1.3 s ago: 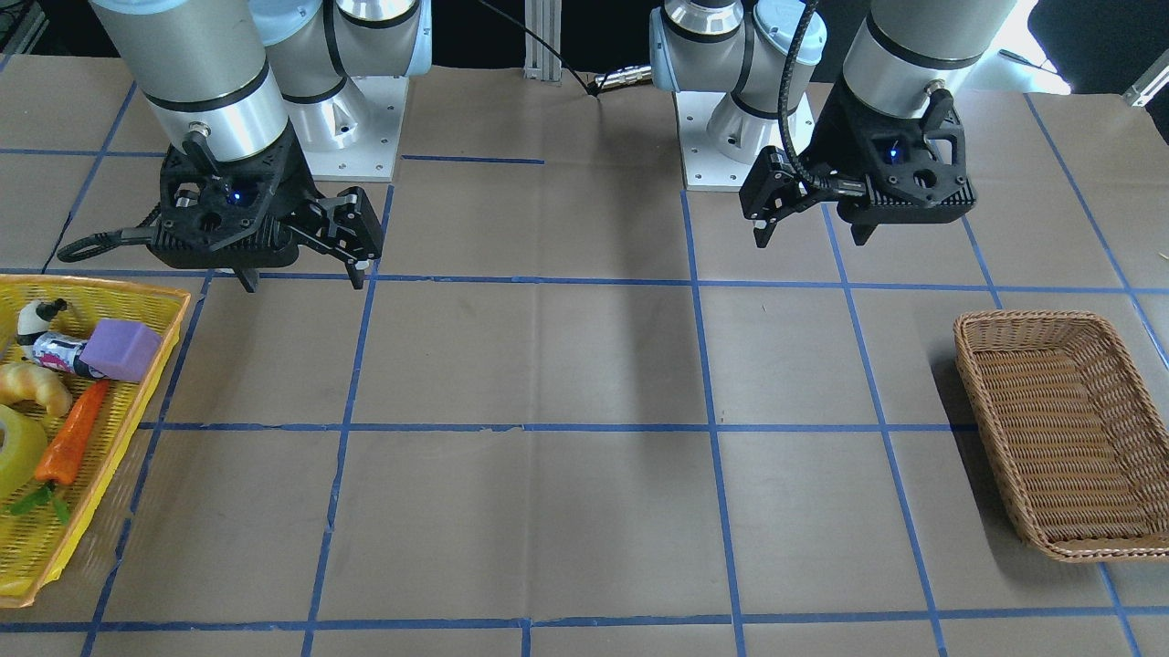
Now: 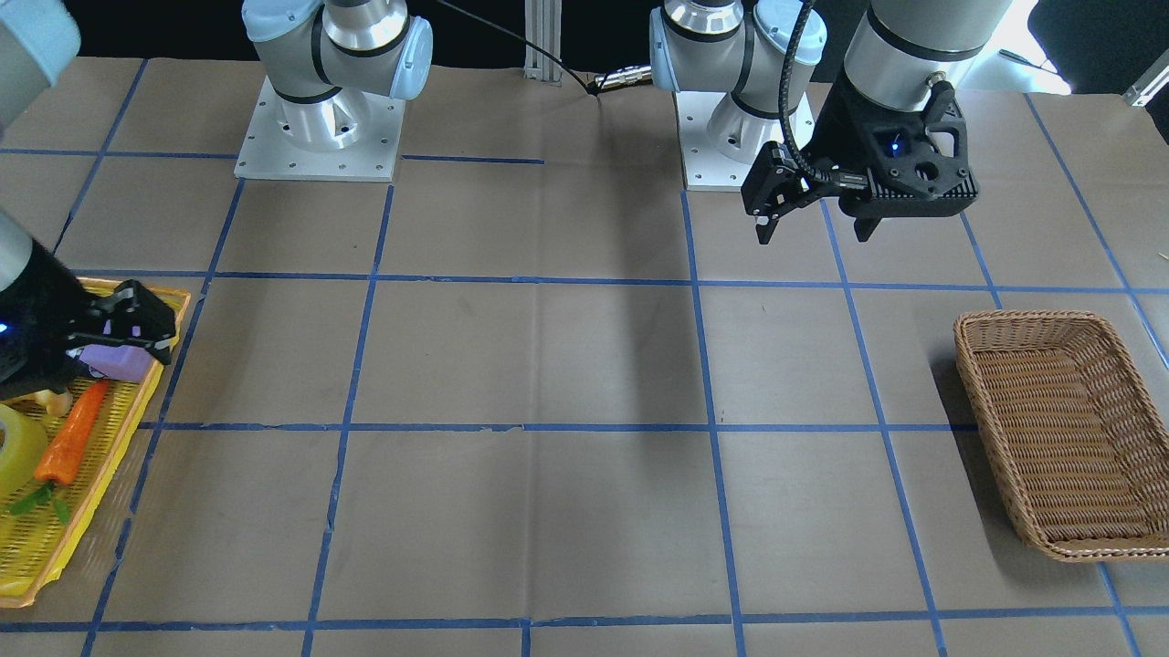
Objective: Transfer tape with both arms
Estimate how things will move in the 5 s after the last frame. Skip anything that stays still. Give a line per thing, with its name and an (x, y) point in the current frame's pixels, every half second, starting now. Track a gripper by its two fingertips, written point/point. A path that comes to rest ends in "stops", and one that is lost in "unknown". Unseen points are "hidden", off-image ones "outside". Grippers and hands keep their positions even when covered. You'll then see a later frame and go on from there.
yellow tape roll: (5, 451) (5, 451) (5, 451) (5, 451) (132, 436) (272, 419) (413, 403) (503, 392) (582, 382) (617, 378) (617, 378)
robot's left gripper: (854, 235)/(765, 237) (851, 237)/(763, 238) (851, 236)/(763, 238) (851, 236)/(763, 238) (851, 236)/(763, 238) (853, 236)/(764, 238) (853, 236)/(765, 238) (849, 238)/(761, 240) (846, 242)/(759, 245) (794, 281)/(720, 294) (682, 336)/(624, 354)
robot's right gripper: (166, 357)/(69, 382) (44, 431)/outside (51, 435)/outside (53, 419)/(1, 437) (21, 419)/(3, 424) (80, 394)/(61, 397) (429, 379)/(413, 380) (619, 355)/(604, 352) (641, 360)/(584, 351) (468, 352)/(385, 352) (335, 296)/(243, 301)

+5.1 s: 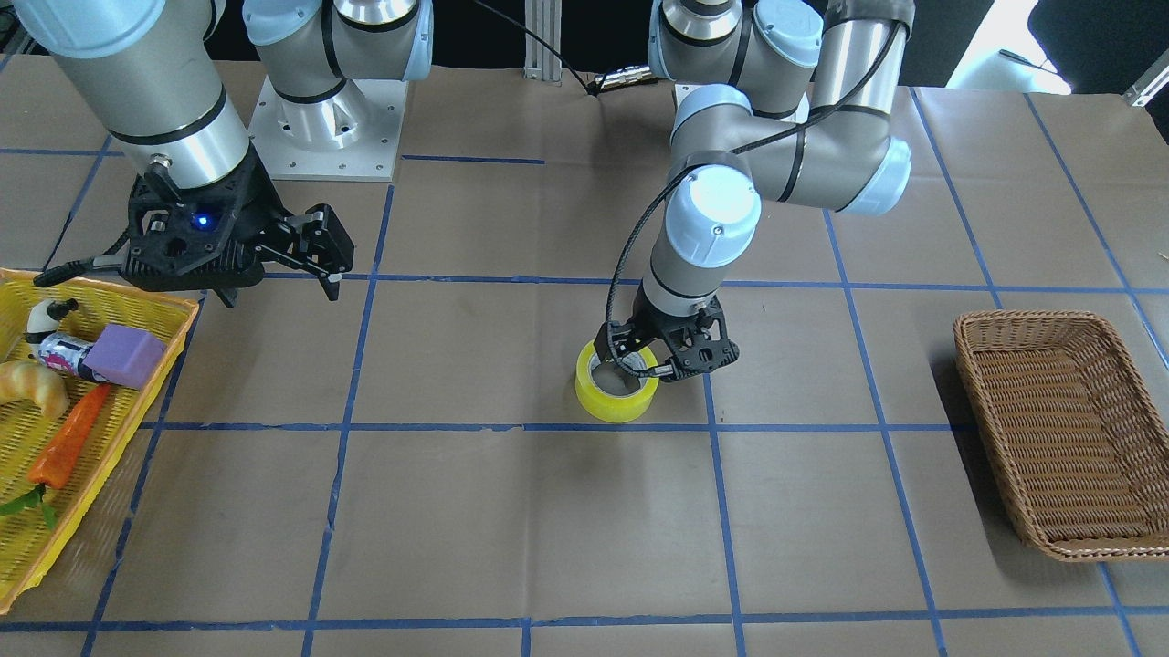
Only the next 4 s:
yellow tape roll: (617, 378) (602, 381) (641, 387) (791, 401) (903, 419) (1015, 437) (1054, 443) stops
robot's left gripper: (673, 342)/(616, 360) (638, 371)/(600, 380) (654, 387)/(640, 391) (845, 399)/(830, 401) (1054, 415)/(1038, 414) (1089, 445)/(1074, 443) (1120, 421)/(1061, 415) (1020, 353)/(950, 357) (850, 271)/(769, 278)

